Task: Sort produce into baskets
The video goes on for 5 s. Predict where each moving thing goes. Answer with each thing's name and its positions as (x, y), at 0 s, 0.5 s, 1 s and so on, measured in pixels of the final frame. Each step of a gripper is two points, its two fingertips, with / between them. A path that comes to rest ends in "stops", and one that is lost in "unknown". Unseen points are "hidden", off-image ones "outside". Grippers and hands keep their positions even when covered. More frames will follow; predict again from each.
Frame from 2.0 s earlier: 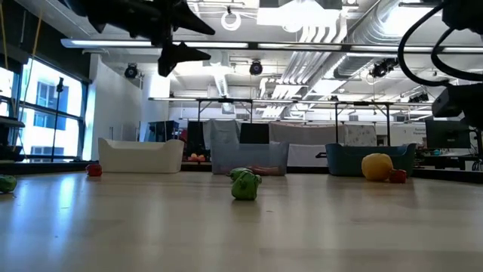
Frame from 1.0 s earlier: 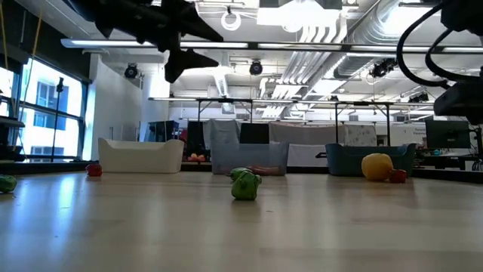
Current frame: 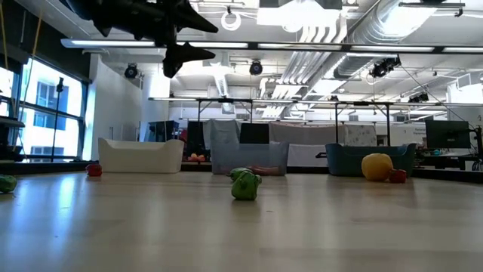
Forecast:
yellow lemon: hidden hidden hidden hidden hidden hidden (430, 11) (306, 3) (253, 0) (249, 0) (240, 0)
robot's left gripper: (214, 55)/(217, 33) (214, 56)/(216, 34) (214, 57)/(216, 35) (212, 60)/(215, 39) (211, 62)/(214, 40) (214, 55)/(215, 39) (213, 3)/outside outside outside outside outside
robot's right gripper: outside outside outside outside outside outside (404, 7)/(405, 27) outside/(264, 4) outside/(250, 4) outside/(245, 6) outside/(246, 9)

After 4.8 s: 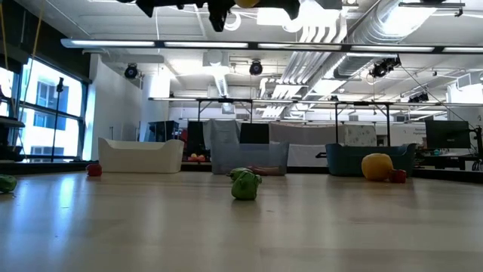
yellow lemon: (247, 0) (231, 1) (164, 78) (133, 130) (128, 149) hidden hidden hidden hidden hidden hidden
orange: (377, 167) (377, 167) (377, 167) (377, 167) (377, 167) (377, 167) (377, 167) (379, 167) (334, 130) (261, 25) hidden
robot's left gripper: outside outside (171, 80)/(175, 74) (133, 134)/(140, 132) (127, 143)/(139, 142) (138, 118)/(149, 116) (165, 78)/(171, 70) (161, 74)/(166, 66) (173, 47)/(174, 38) (182, 7)/outside outside
robot's right gripper: outside/(244, 5) (243, 4)/(253, 23) (247, 19)/(258, 35) (249, 25)/(260, 39) (253, 33)/(266, 47) (304, 68)/(318, 78) (360, 139)/(389, 139) (365, 171)/(397, 173) (340, 152)/(357, 156) (242, 10)/(248, 25) outside

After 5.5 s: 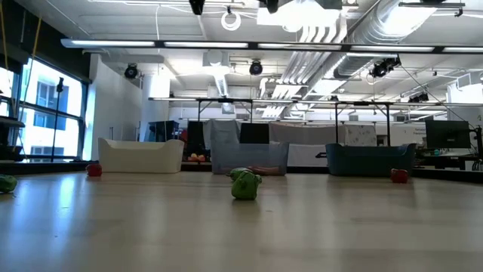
orange: hidden hidden (177, 32) (154, 80) (131, 128) hidden hidden hidden hidden hidden hidden
robot's left gripper: outside outside (181, 34)/(185, 25) (141, 101)/(149, 99) (131, 135)/(139, 135) (118, 124)/(132, 124) (91, 80)/(102, 64) (19, 70)/(12, 47) outside outside outside
robot's right gripper: outside outside/(231, 4) outside/(238, 20) outside/(239, 22) outside/(240, 23) (231, 6)/(243, 29) (234, 8)/(243, 30) (232, 3)/(243, 27) stops

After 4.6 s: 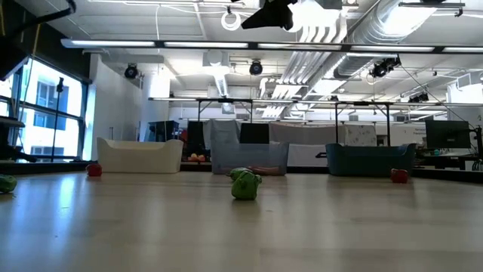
orange: hidden hidden (73, 73) (138, 95) (156, 131) (150, 144) hidden hidden hidden hidden hidden
robot's left gripper: outside outside (32, 70)/(40, 62) (135, 95)/(146, 92) (152, 132)/(162, 130) (142, 144)/(153, 143) (131, 134)/(150, 132) (170, 111)/(173, 109) (156, 83)/(156, 83) (135, 61)/(135, 61) (135, 59)/(135, 59)
robot's right gripper: (232, 1)/(243, 26) (232, 1)/(243, 26) (233, 4)/(244, 28) (237, 23)/(251, 41) (244, 38)/(257, 50) (249, 45)/(260, 55) (250, 46)/(260, 55) (254, 52)/(260, 57) (246, 53)/(247, 54) (218, 71)/(234, 90) (234, 155)/(270, 173)

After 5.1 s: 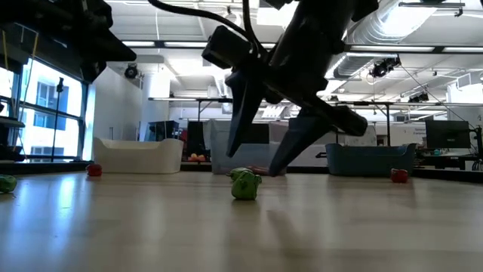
green pepper: (245, 187) (250, 184) (262, 157) (292, 175) (291, 175) (290, 175) (292, 176) (293, 148) (319, 147) (352, 153) hidden
robot's left gripper: (135, 59)/(135, 59) (135, 60)/(135, 60) (136, 62)/(136, 62) (138, 70)/(138, 70) (142, 83)/(142, 83) (141, 84)/(141, 84) (139, 85)/(139, 85) (137, 89)/(137, 89) (138, 89)/(138, 89) (128, 94)/(128, 94) (106, 141)/(113, 139)
robot's right gripper: (234, 157)/(271, 175) (232, 183)/(264, 198) (270, 130)/(272, 131) (326, 108)/(326, 108) (314, 115)/(311, 121) (297, 157)/(291, 158) (295, 175)/(288, 175) (287, 152)/(287, 152) (338, 131)/(338, 131) (348, 154)/(353, 154) (334, 127)/(347, 127)

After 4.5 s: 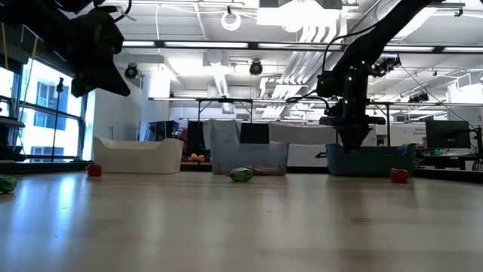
small red pepper: (94, 170) (100, 169) (107, 168) (114, 167) hidden hidden hidden hidden hidden hidden (321, 79)
robot's left gripper: (128, 94)/(128, 94) (106, 141)/(113, 139) (90, 166)/(111, 165) (113, 170)/(120, 169) (216, 69)/(216, 67) (222, 12)/(222, 11) outside outside outside outside outside
robot's right gripper: (348, 154)/(353, 154) (334, 127)/(347, 127) (333, 107)/(346, 108) (334, 106)/(346, 107) (306, 49)/(306, 66) outside outside outside outside outside (339, 92)/(339, 92)

